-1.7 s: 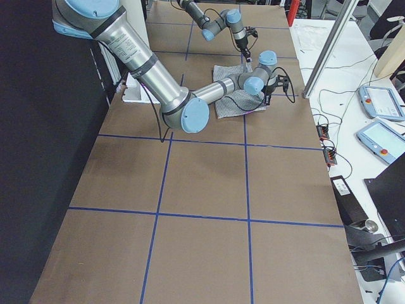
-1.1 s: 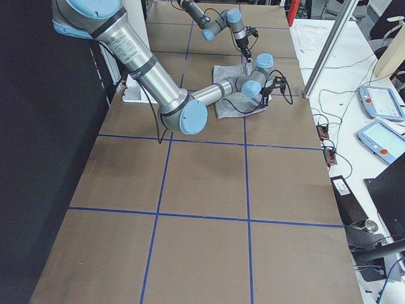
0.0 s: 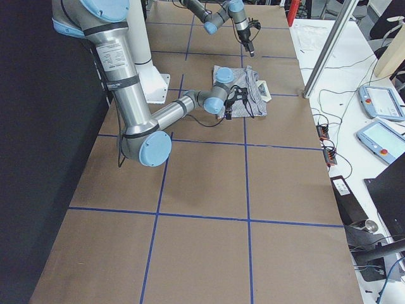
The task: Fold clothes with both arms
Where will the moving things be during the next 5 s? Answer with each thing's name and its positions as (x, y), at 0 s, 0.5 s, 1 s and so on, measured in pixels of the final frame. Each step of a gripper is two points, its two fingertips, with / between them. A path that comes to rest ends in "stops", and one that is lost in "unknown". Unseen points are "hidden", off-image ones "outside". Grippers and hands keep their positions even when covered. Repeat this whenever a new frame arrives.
striped polo shirt: (241, 92) (241, 92) (241, 92) (240, 93) (224, 101) (205, 109) (191, 112) (185, 113) stops
robot's left gripper: (248, 52)/(252, 57) (247, 51)/(252, 56) (247, 51)/(252, 55) (247, 51)/(252, 55) (247, 50)/(252, 55) (246, 49)/(250, 54) (245, 49)/(249, 53) (238, 51)/(242, 55) (206, 68)/(210, 73) (192, 76)/(197, 80) (192, 79)/(197, 83)
robot's right gripper: (231, 105)/(230, 119) (220, 108)/(220, 120) (221, 114)/(221, 118) (220, 116)/(220, 117) (199, 119)/(199, 119) (165, 119)/(165, 120) (146, 113)/(146, 114) (153, 102)/(151, 111) (184, 84)/(181, 99) (196, 79)/(193, 94) (197, 79)/(194, 94)

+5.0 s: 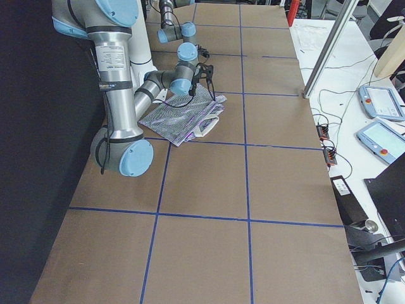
striped polo shirt: (185, 113) (185, 113) (185, 113) (191, 110) (203, 103) (216, 97) (225, 93) (232, 92) (235, 91) stops
robot's left gripper: (192, 79)/(197, 83) (193, 81)/(197, 85) (195, 83)/(197, 84) (202, 80)/(203, 80) (221, 73)/(221, 73) (240, 71)/(241, 71) (261, 73)/(262, 73) (270, 73)/(271, 74) (271, 63)/(275, 69) (256, 48)/(258, 54) (240, 36)/(241, 42)
robot's right gripper: (197, 79)/(194, 94) (197, 80)/(194, 95) (197, 80)/(194, 95) (198, 80)/(195, 94) (198, 79)/(195, 94) (200, 80)/(197, 95) (201, 80)/(199, 95) (203, 79)/(201, 94) (206, 84)/(204, 98) (211, 84)/(210, 96) (210, 85)/(210, 94)

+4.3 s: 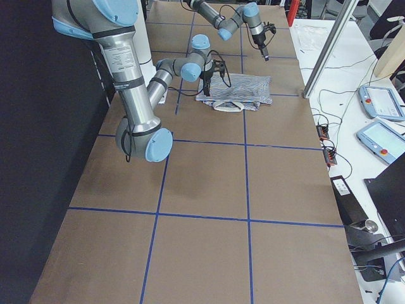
robot's left gripper: (263, 55)/(266, 61) (244, 37)/(245, 43) (238, 37)/(239, 43) stops
robot's right gripper: (209, 83)/(209, 96) (210, 85)/(210, 95) (209, 87)/(210, 95) (206, 93)/(207, 100) (205, 95)/(206, 102) (204, 97)/(205, 104) (203, 98)/(205, 104) (204, 102)/(206, 107) (206, 108)/(208, 113) (209, 101)/(212, 106) (219, 94)/(223, 100)

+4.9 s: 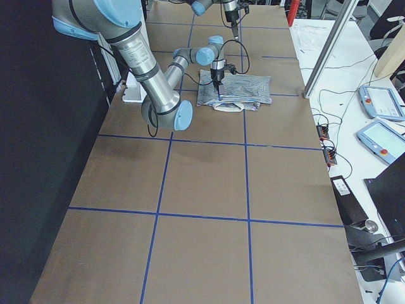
robot's right gripper: (217, 94)/(220, 100) (222, 95)/(226, 101) (224, 98)/(228, 104) (225, 102)/(229, 108) (232, 110)/(236, 116) (240, 105)/(246, 111) (250, 96)/(256, 103) (249, 94)/(254, 101) (246, 98)/(251, 104) (248, 103)/(254, 109) (256, 114)/(264, 120)

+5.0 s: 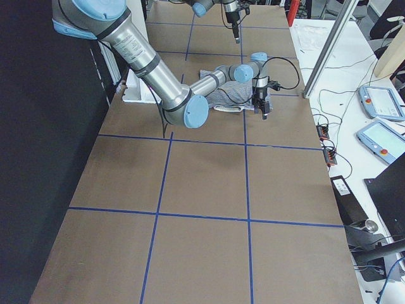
robot's left gripper: (238, 39)/(238, 44) (237, 38)/(237, 44) (229, 41)/(232, 45) (208, 59)/(214, 63) (202, 67)/(208, 73) (202, 68)/(207, 74) (201, 69)/(206, 74) stops
robot's right gripper: (257, 113)/(264, 119) (258, 93)/(265, 100) (244, 81)/(248, 91) (227, 76)/(228, 88) (224, 75)/(224, 87) stops

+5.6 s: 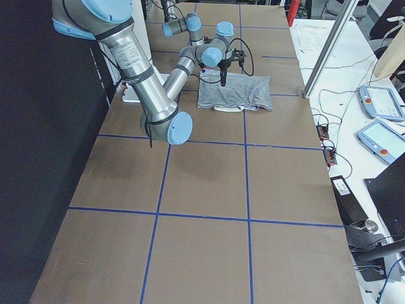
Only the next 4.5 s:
robot's right gripper: (223, 74)/(223, 86) (219, 72)/(214, 83) (211, 74)/(202, 84) (210, 84)/(201, 92) (214, 87)/(206, 96) (216, 88)/(207, 97) (214, 92)/(204, 99) stops

